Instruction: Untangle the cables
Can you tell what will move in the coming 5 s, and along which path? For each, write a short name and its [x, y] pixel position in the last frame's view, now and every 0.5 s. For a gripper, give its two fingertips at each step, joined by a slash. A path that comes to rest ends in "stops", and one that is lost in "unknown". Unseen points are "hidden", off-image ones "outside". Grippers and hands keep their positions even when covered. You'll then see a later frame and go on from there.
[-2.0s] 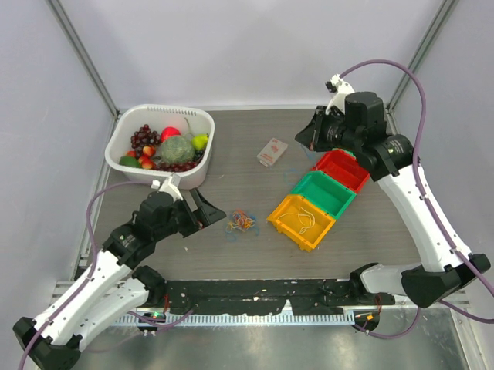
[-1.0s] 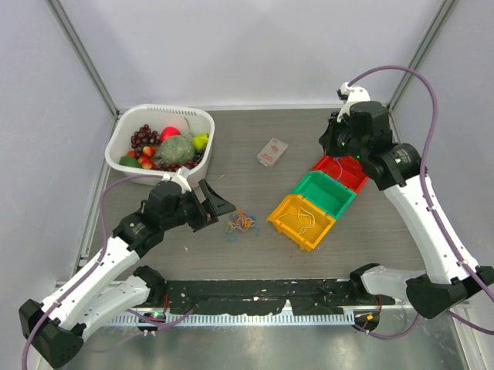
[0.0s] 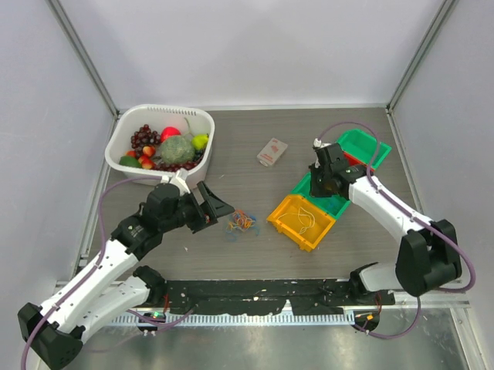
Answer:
thin blue cable: [242, 225] [242, 225] [242, 225] [242, 225] [242, 225] [230, 218] [200, 196] [181, 174] [203, 173] [241, 189] [250, 206]
robot's left gripper: [217, 219]/[233, 208] [218, 227]/[235, 218] [225, 230]/[236, 226] [222, 237]/[231, 234] [222, 233]/[233, 233] [225, 227]/[225, 227] [178, 175]/[179, 175] [132, 106]/[132, 106] [200, 140]/[201, 140] [233, 167]/[233, 166] [240, 166]/[240, 166]
robot's right gripper: [313, 194]/[313, 194] [309, 193]/[321, 192] [266, 198]/[280, 194] [235, 220]/[244, 217] [234, 226]/[243, 224] [235, 223]/[243, 222] [233, 222]/[244, 220] [234, 223]/[247, 220] [241, 184]/[257, 176] [242, 176]/[253, 162] [240, 177]/[244, 171]

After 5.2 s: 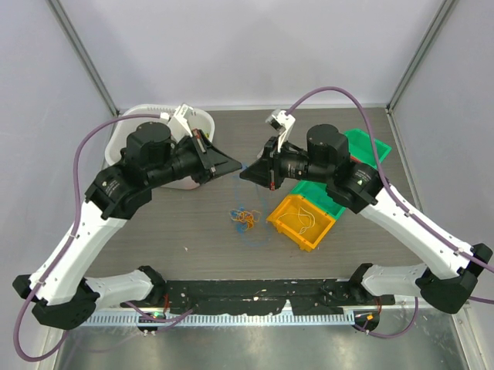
thin blue cable: [252, 211] [285, 162] [335, 174] [334, 179] [332, 188] [328, 196] stops
robot's left gripper: [240, 165]/[241, 164] [204, 164]/[218, 155] [209, 170]/[224, 161] [214, 171]/[229, 162] [220, 180]/[234, 172] [226, 209]/[242, 204] [227, 221]/[243, 217] [227, 219]/[239, 215] [230, 211]/[238, 206] [217, 219]/[224, 212] [210, 227]/[217, 219]
robot's right gripper: [242, 173]/[242, 173] [292, 131]/[292, 131] [331, 148]/[331, 148] [338, 141]/[339, 141] [334, 170]/[334, 170] [316, 193]/[316, 193] [313, 186]/[314, 186] [310, 182]/[326, 181] [252, 196]/[261, 194] [237, 210]/[244, 209] [234, 216]/[237, 215]

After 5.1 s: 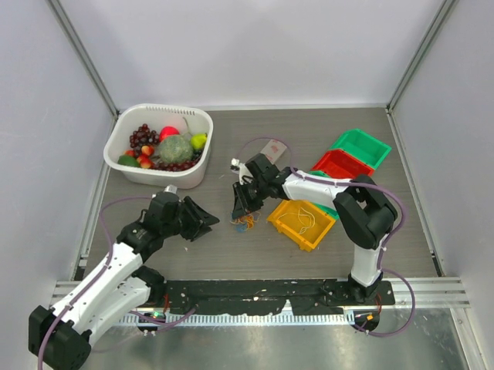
thin blue cable: [240, 220] [228, 220] [213, 204] [221, 199] [217, 202] [218, 199] [217, 209] [223, 221] [215, 232] [214, 232] [222, 225]
thin yellow cable: [245, 220] [235, 215] [217, 198] [225, 205] [220, 202] [218, 195] [220, 205] [228, 220] [211, 231] [206, 229] [216, 218]
thin yellow cable: [245, 220] [234, 211] [213, 189] [218, 190] [211, 183] [195, 159] [202, 165] [213, 173] [205, 174] [197, 164] [216, 145]
thin orange cable: [247, 221] [236, 217] [217, 200] [225, 207] [219, 203] [218, 194] [222, 205] [232, 218] [215, 231] [208, 229] [219, 220]
robot's left gripper: [210, 227]/[217, 219] [218, 223]/[225, 211] [217, 224]/[229, 207] [205, 203]/[219, 199] [208, 193]/[222, 193] [213, 205]/[222, 202] [203, 225]/[212, 222] [196, 221]/[210, 218] [206, 207]/[222, 213] [215, 196]/[227, 204] [212, 219]/[223, 219]
robot's right gripper: [234, 217]/[236, 216] [223, 201]/[223, 201] [211, 175]/[211, 175] [212, 174]/[212, 174] [208, 172]/[208, 172] [185, 140]/[185, 140] [193, 97]/[193, 97] [199, 130]/[199, 130] [198, 128]/[198, 128] [189, 116]/[189, 116] [223, 60]/[223, 60]

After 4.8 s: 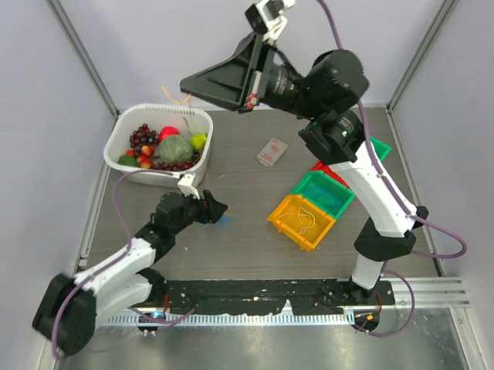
thin blue cable: [222, 220] [223, 230] [219, 222] [159, 216] [194, 201] [203, 193] [192, 200] [193, 199] [199, 197] [212, 201] [215, 213]
thin yellow cable: [216, 213] [216, 223] [216, 221] [168, 212] [200, 199] [207, 192] [203, 197] [207, 194] [213, 192] [222, 193] [223, 200]
thin yellow cable: [194, 146] [238, 143] [226, 151] [207, 226] [239, 233] [242, 226] [242, 225] [244, 221] [245, 220] [252, 222] [255, 225]
thin orange cable: [218, 212] [220, 229] [226, 218] [166, 222] [205, 210] [215, 203] [205, 207] [209, 204] [214, 204] [226, 209] [227, 223]
robot's left gripper: [215, 203]/[226, 205] [208, 215]/[218, 215] [193, 216]/[193, 216] [177, 175]/[177, 175] [190, 158]/[190, 158] [193, 157]/[194, 157] [200, 158]/[200, 158] [202, 158]/[202, 157] [203, 157]/[204, 157] [217, 160]/[217, 160] [223, 159]/[223, 159]
robot's right gripper: [181, 85]/[181, 85] [262, 57]/[262, 57] [227, 76]/[227, 76] [235, 193]/[236, 193] [239, 200]/[254, 191] [213, 191]/[225, 183] [199, 191]/[209, 187] [202, 185]/[211, 182] [228, 167]/[239, 163] [217, 181]/[224, 179] [212, 199]/[215, 196]

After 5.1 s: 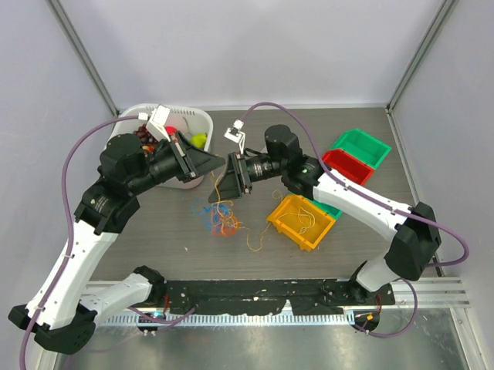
thin blue cable: [214, 215] [235, 230] [228, 221] [215, 226] [235, 218] [226, 227] [233, 224] stops
thin yellow cable: [222, 201] [219, 185] [198, 151] [204, 156] [211, 153] [211, 110] [190, 154] [229, 160] [226, 207] [242, 212] [238, 205]
thin yellow cable: [255, 225] [244, 245] [223, 216] [224, 216] [231, 213] [237, 227] [238, 227] [242, 219] stops
thin orange cable: [225, 226] [222, 230] [202, 194] [197, 199] [209, 196] [212, 215] stops
robot's left gripper: [224, 159]/[224, 159] [214, 131]/[215, 131] [182, 109]/[182, 109] [196, 114]/[196, 114] [197, 110]/[198, 110] [200, 73]/[200, 73] [164, 66]/[164, 66] [217, 132]/[217, 132] [230, 160]/[231, 160] [237, 161]/[237, 161] [242, 159]/[242, 159]
robot's right gripper: [210, 199]/[213, 196] [217, 221]/[229, 217] [233, 213]/[246, 211] [229, 192]/[239, 185] [210, 185]/[219, 178] [220, 216]/[226, 212] [231, 214]/[245, 205] [251, 193]/[268, 182] [238, 170]/[250, 156] [229, 183]/[234, 175] [228, 181]/[229, 179]

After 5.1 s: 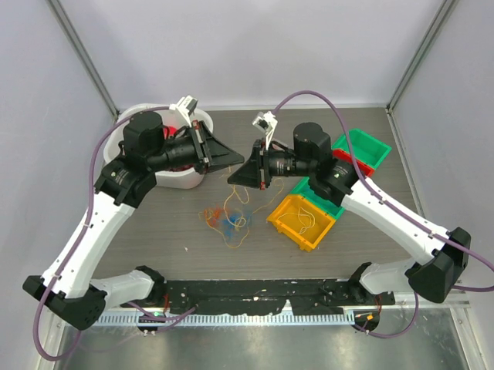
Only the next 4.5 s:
thin yellow cable: [235, 202] [278, 172] [330, 144] [332, 154] [336, 155] [340, 168] [339, 167] [338, 166] stops
robot's left gripper: [243, 159]/[244, 158] [210, 154]/[224, 146] [222, 171]/[239, 165] [227, 172]/[244, 171] [225, 174]/[243, 174] [221, 174]/[240, 175] [217, 176]/[236, 177] [214, 188]/[234, 187] [207, 225]/[226, 217] [191, 228]/[203, 217]
robot's right gripper: [229, 179]/[229, 179] [291, 141]/[291, 141] [359, 118]/[359, 118] [364, 108]/[364, 108] [363, 126]/[363, 126] [343, 169]/[344, 169] [349, 179]/[350, 179] [342, 167]/[355, 169] [249, 204]/[264, 197] [224, 238]/[234, 229]

